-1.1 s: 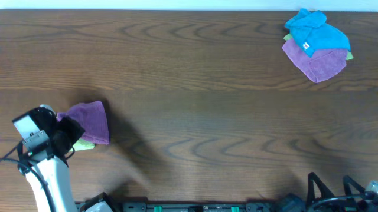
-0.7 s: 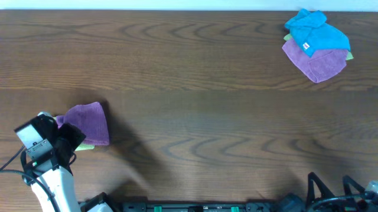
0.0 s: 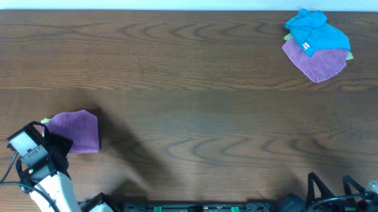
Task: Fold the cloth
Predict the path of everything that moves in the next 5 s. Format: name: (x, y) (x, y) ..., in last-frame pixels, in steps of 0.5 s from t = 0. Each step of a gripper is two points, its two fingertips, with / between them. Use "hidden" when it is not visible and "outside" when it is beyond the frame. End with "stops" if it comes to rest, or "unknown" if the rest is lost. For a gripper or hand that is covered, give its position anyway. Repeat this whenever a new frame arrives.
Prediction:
robot's left gripper: (55, 146)/(56, 146) (50, 153)/(54, 145) (48, 161)/(61, 133) (63, 140)/(77, 116) (77, 135)/(90, 114) (90, 136)/(102, 117) (76, 129)/(106, 122) (83, 137)/(112, 131) (92, 137)/(122, 135) (101, 140)/(129, 140) (104, 140)/(132, 140)

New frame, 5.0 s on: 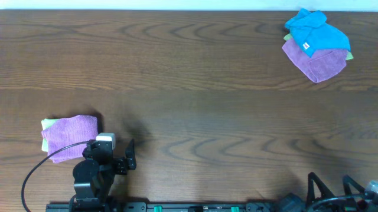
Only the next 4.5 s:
robot's right gripper: (311, 173)/(344, 176) (311, 173)/(344, 176) (321, 153)/(355, 165) (287, 128)/(322, 134) (273, 134)/(305, 138) (268, 139)/(299, 142) (267, 143)/(297, 145) stops

